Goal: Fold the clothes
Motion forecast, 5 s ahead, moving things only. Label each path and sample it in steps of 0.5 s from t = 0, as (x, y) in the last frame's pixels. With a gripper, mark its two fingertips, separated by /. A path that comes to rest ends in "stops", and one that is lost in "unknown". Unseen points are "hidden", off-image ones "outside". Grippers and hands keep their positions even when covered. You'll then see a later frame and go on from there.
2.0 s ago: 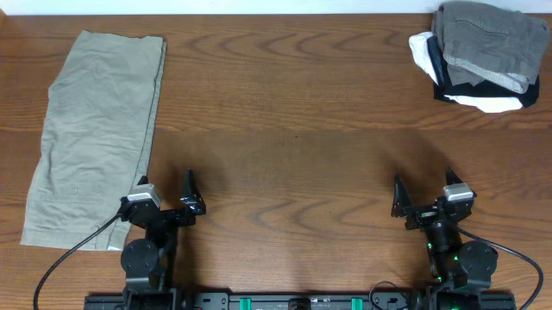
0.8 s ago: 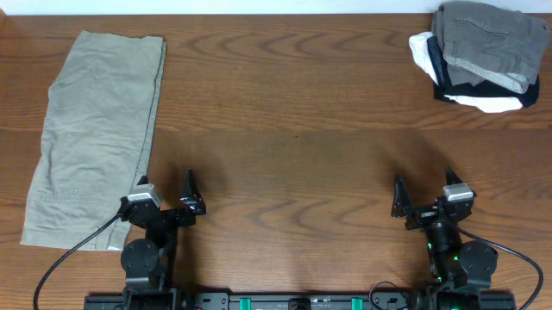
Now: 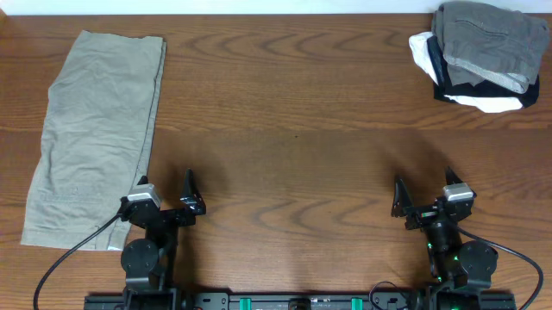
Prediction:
khaki shorts: (95, 145) (95, 145) (95, 145) (95, 145) (95, 145) (95, 145) (95, 145) (95, 145) (95, 144) (118, 138) (189, 116)
robot's left gripper: (148, 178)/(190, 173) (148, 178)/(190, 173) (150, 178)/(191, 173) (152, 172)/(194, 164) (162, 143)/(205, 139) (169, 147)/(209, 141) (117, 178)/(152, 155) (113, 176)/(144, 152) (121, 171)/(138, 158) (139, 165)/(140, 164) (217, 107)/(217, 106)
robot's right gripper: (397, 176)/(443, 169) (398, 175)/(444, 168) (397, 174)/(443, 165) (394, 153)/(438, 144) (389, 115)/(428, 111) (370, 100)/(402, 93) (355, 111)/(384, 103) (343, 110)/(372, 100) (347, 109)/(373, 100) (352, 107)/(376, 99) (353, 107)/(375, 100)

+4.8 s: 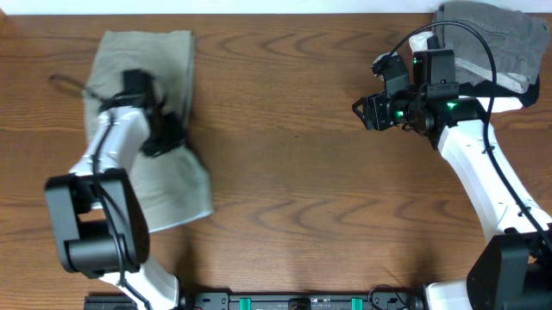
khaki shorts: (145, 131) (239, 99) (239, 98) (239, 98) (241, 98) (244, 95) (246, 93) stops
robot's left gripper: (176, 142)/(177, 141) (238, 88)/(239, 87) (242, 88)/(243, 88) (244, 88)/(245, 88) (227, 99)/(261, 90) (266, 113)/(302, 116) (266, 110)/(302, 104) (277, 116)/(310, 104) (280, 112)/(307, 99) (288, 115)/(307, 105) (289, 118)/(308, 109)
robot's right gripper: (353, 107)/(375, 99) (342, 116)/(363, 107) (297, 133)/(309, 119) (293, 134)/(300, 126) (295, 129)/(295, 129) (314, 118)/(314, 118) (312, 116)/(312, 116) (311, 115)/(311, 115) (313, 114)/(313, 114) stops

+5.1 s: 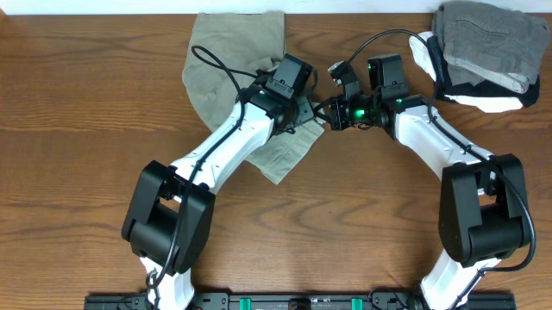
khaki shorts: (248, 92) (250, 91) (251, 90) (252, 90) (253, 89) (266, 82) (270, 84) (271, 101) (281, 135) (297, 135) (294, 129)
robot's left gripper: (290, 119)/(309, 110) (300, 133)/(306, 131) (293, 123)/(300, 120) (300, 113)/(310, 109) (308, 112)/(309, 112) (286, 91)/(286, 91) (206, 47)/(207, 46) (130, 84)/(132, 84) (121, 108)/(123, 108) (180, 63)/(181, 63) (209, 46)/(231, 42)
robot's right gripper: (314, 110)/(314, 110) (317, 107)/(317, 107) (317, 107)/(317, 107) (316, 107)/(316, 107) (316, 107)/(316, 107) (334, 93)/(334, 93) (375, 44)/(375, 44) (428, 47)/(428, 47) (464, 66)/(464, 66) (432, 39)/(432, 39) (367, 22)/(378, 22)

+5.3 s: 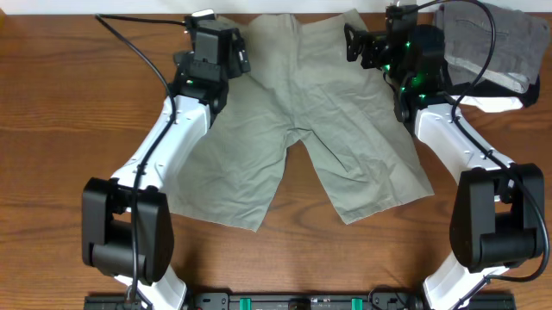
khaki shorts: (292, 126) (292, 126) (292, 126) (292, 126) (292, 126) (292, 126) (291, 126) (281, 124) (255, 126) (244, 128) (244, 128)
robot's left gripper: (193, 55)/(233, 46) (189, 91)/(230, 84) (180, 105)/(219, 93) (168, 107)/(205, 90) (171, 121)/(205, 106) (202, 162)/(203, 162) (204, 164)/(205, 164) (192, 148)/(192, 148) (139, 136)/(140, 135) (131, 138)/(146, 122) (171, 122)/(192, 112)
robot's right gripper: (345, 27)/(383, 24) (334, 70)/(364, 68) (332, 113)/(356, 112) (371, 112)/(399, 113) (384, 113)/(409, 112) (378, 109)/(403, 109) (378, 109)/(400, 108) (378, 109)/(400, 108) (373, 107)/(396, 106) (356, 70)/(386, 68) (335, 79)/(359, 79)

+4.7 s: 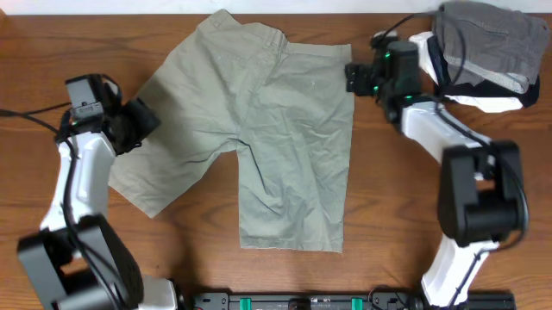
khaki shorts: (244, 128) (244, 128) (244, 128) (244, 128) (248, 130) (256, 141) (263, 150) (263, 150) (260, 148) (243, 139) (226, 131)
robot's left gripper: (143, 128)/(160, 114) (189, 122)/(210, 115) (198, 128)/(221, 121) (206, 130)/(229, 125) (206, 131)/(229, 126) (206, 135)/(229, 130) (206, 136)/(229, 131) (219, 158)/(223, 157) (219, 165)/(222, 165) (214, 137)/(217, 136) (180, 105)/(184, 103)
robot's right gripper: (343, 70)/(371, 70) (336, 69)/(354, 69) (335, 78)/(351, 78) (338, 80)/(357, 80) (347, 83)/(347, 83) (377, 113)/(377, 113) (362, 116)/(399, 129) (364, 105)/(401, 111) (363, 103)/(400, 108) (358, 103)/(395, 107) (357, 101)/(394, 105)

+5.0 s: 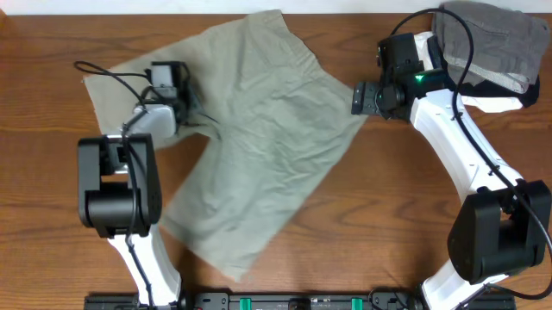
khaki shorts: (226, 131) (210, 132) (210, 132) (212, 132) (245, 140) (269, 146) (272, 146) (274, 145) (274, 145) (280, 143) (293, 140)
robot's left gripper: (180, 105)/(184, 103) (153, 113)/(186, 98) (151, 107)/(191, 91) (162, 116)/(203, 103) (169, 122)/(211, 111) (188, 122)/(230, 114) (172, 117)/(213, 103) (153, 119)/(194, 101) (155, 123)/(195, 105) (155, 123)/(195, 105) (163, 131)/(201, 114)
robot's right gripper: (357, 101)/(394, 105) (343, 89)/(378, 90) (333, 115)/(359, 116) (336, 118)/(339, 118) (383, 142)/(383, 142) (401, 171)/(401, 171) (385, 115)/(416, 125) (355, 68)/(387, 70) (348, 88)/(348, 88) (354, 93)/(354, 93) (376, 95)/(376, 95)

